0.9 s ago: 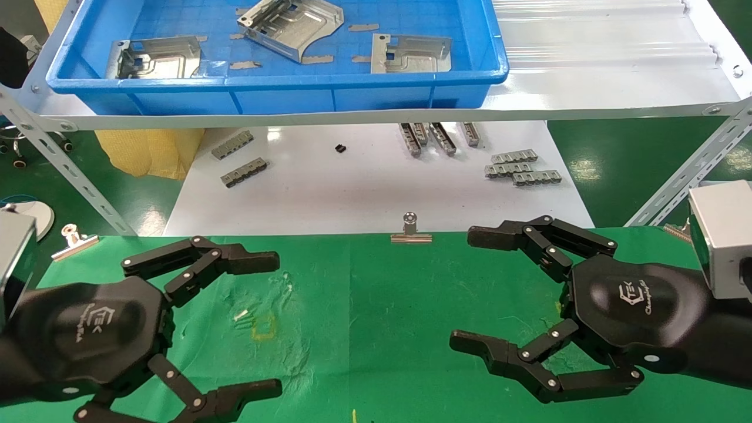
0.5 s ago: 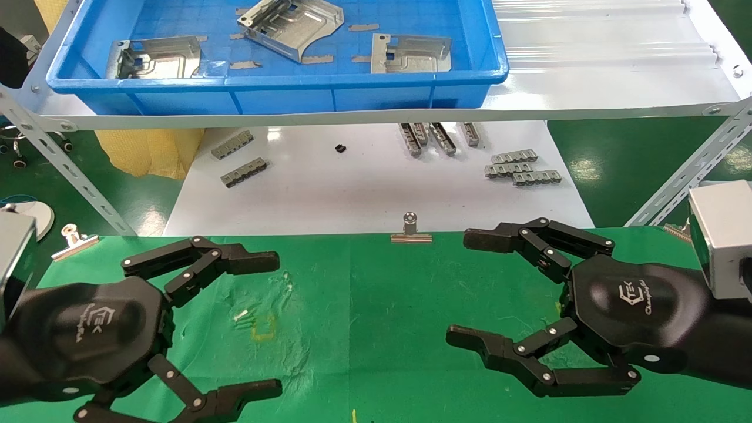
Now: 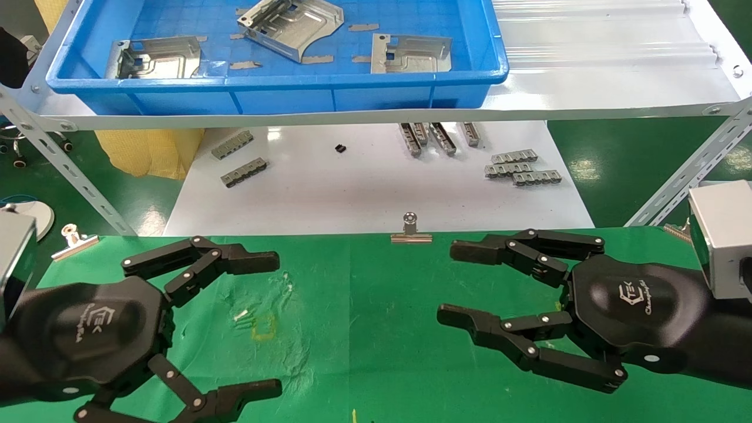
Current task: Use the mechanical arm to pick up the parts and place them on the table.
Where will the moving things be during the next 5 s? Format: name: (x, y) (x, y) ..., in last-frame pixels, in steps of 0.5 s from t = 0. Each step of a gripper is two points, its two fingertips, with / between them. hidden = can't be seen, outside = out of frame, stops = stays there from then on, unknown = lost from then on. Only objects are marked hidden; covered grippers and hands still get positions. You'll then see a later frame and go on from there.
stamped metal bracket plate: (293, 25) (293, 25) (293, 25) (293, 25) (293, 25) (290, 18) (286, 8) (278, 28) (257, 169) (236, 309) (252, 317)
robot's left gripper: (278, 371)/(275, 267) (277, 365)/(274, 261) (281, 119)/(252, 61) outside (289, 6)/outside (288, 11)/outside outside outside (261, 42)/(257, 33) (249, 244)/(249, 235) (259, 285)/(260, 277)
robot's right gripper: (447, 315)/(455, 244) (441, 290)/(444, 263) (441, 279)/(442, 272) (441, 278)/(442, 273) (441, 281)/(442, 270) (443, 299)/(448, 255) (451, 324)/(460, 239) (458, 335)/(467, 232) stops

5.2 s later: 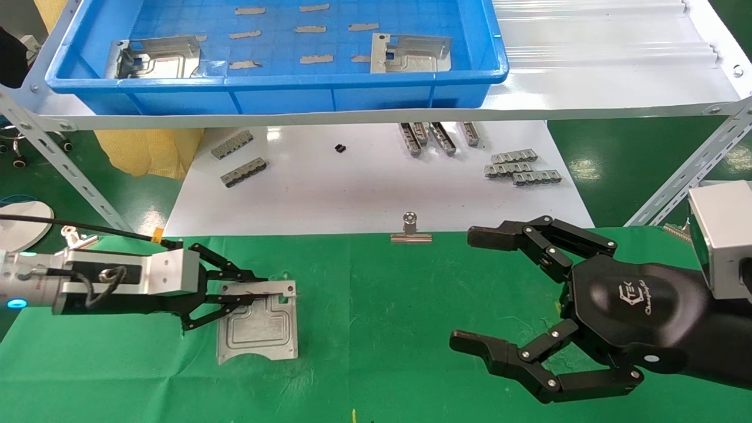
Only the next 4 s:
robot's left gripper: (263, 285)/(263, 277) (260, 284)/(260, 267) (257, 291)/(254, 253) (266, 292)/(259, 238) (276, 289)/(265, 228) (279, 300)/(268, 229) (278, 349)/(273, 255) (277, 387)/(276, 275) (277, 377)/(275, 270)

